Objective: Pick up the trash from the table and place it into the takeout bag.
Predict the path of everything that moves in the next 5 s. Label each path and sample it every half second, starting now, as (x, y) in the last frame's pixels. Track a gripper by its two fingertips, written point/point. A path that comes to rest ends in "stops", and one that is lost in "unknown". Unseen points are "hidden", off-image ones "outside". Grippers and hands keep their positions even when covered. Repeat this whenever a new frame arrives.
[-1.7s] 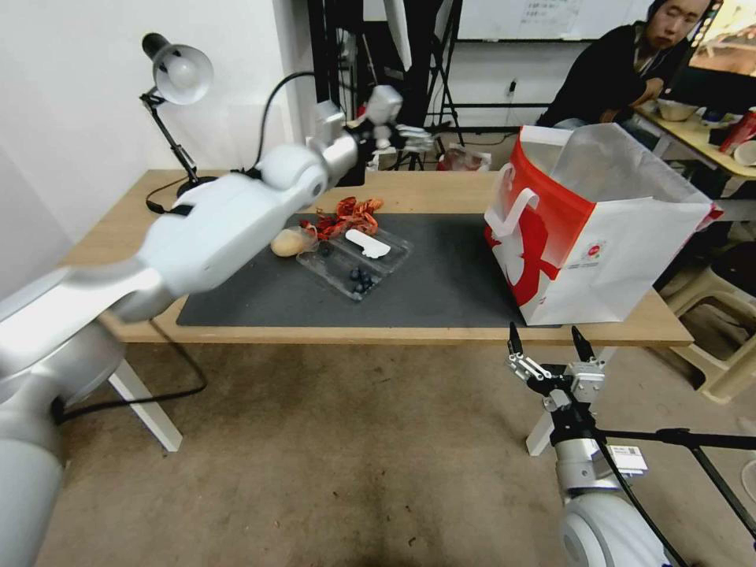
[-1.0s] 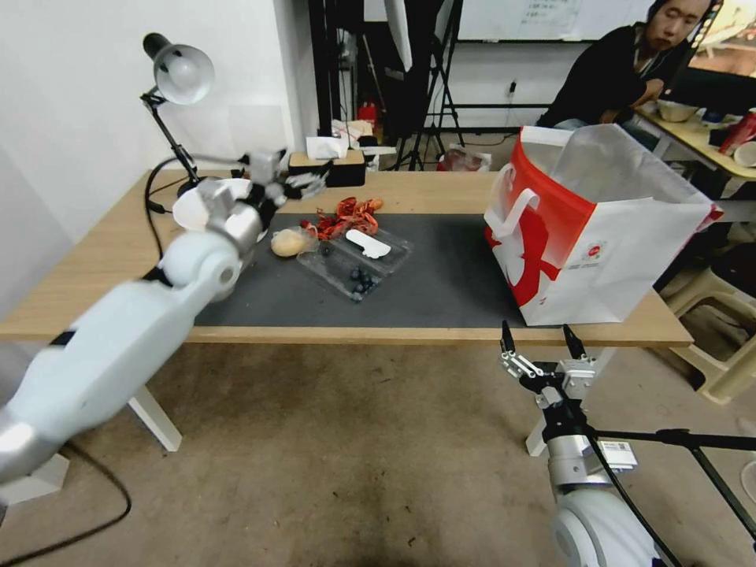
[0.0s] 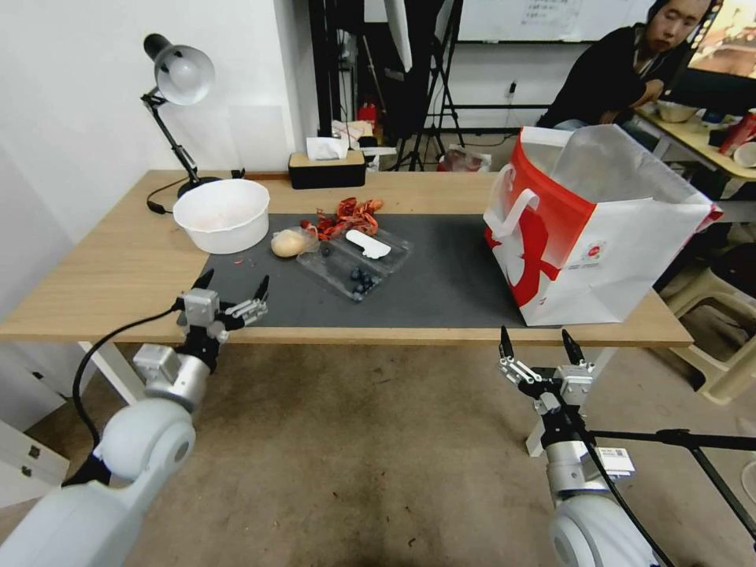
egg in clear plastic bag: (292, 242) (292, 242) (292, 242) (292, 242) (292, 242) (292, 242) (292, 242) (293, 241) (299, 237) (301, 234) (300, 222)
robot's left gripper: (216, 268)/(269, 275) (204, 296)/(259, 299) (210, 293)/(265, 298) (230, 277)/(281, 283) (239, 253)/(284, 254) (248, 248)/(289, 242) (264, 248)/(302, 240) (270, 243)/(305, 237) (289, 243)/(298, 241) (294, 238)/(294, 238) (291, 211)/(291, 212)

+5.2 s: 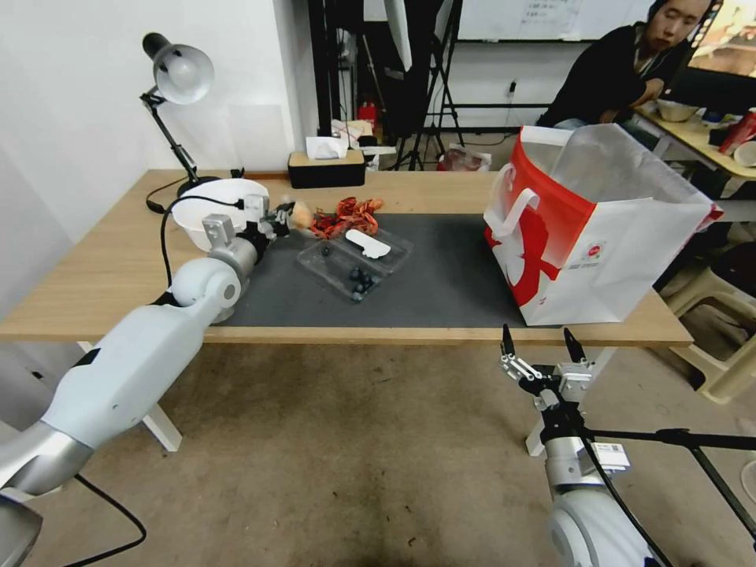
egg in clear plastic bag: (299, 215) (363, 159) (433, 125) (510, 126) (577, 130) (597, 145) hidden hidden hidden hidden hidden
robot's left gripper: (295, 200)/(295, 200) (342, 128)/(343, 128) (441, 75)/(442, 75) (552, 71)/(553, 71) (589, 97)/(589, 97) (607, 117)/(609, 118) (592, 107)/(621, 130) (507, 80)/(559, 106) (402, 103)/(447, 118) (336, 142)/(378, 155) (282, 182)/(326, 192)

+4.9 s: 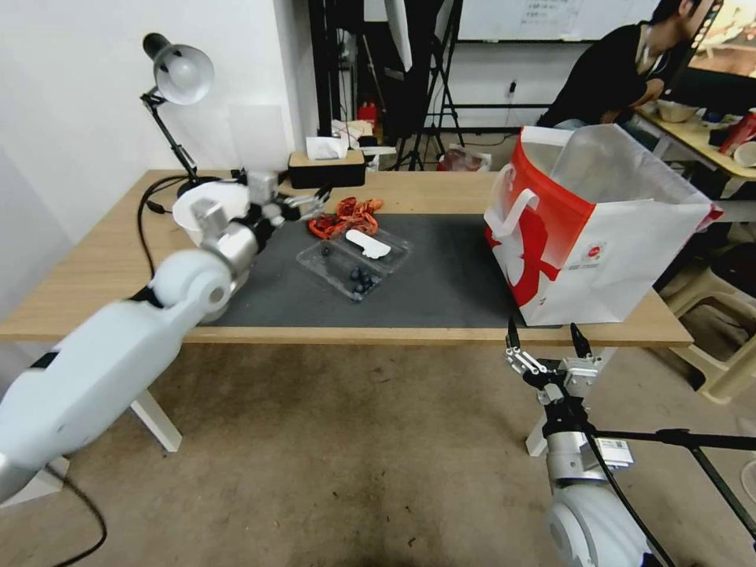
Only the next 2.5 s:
robot's left gripper: (289, 174)/(332, 185) (245, 214)/(291, 225) (226, 247)/(276, 255) (212, 268)/(264, 274) (202, 299)/(256, 303) (200, 311)/(254, 313)

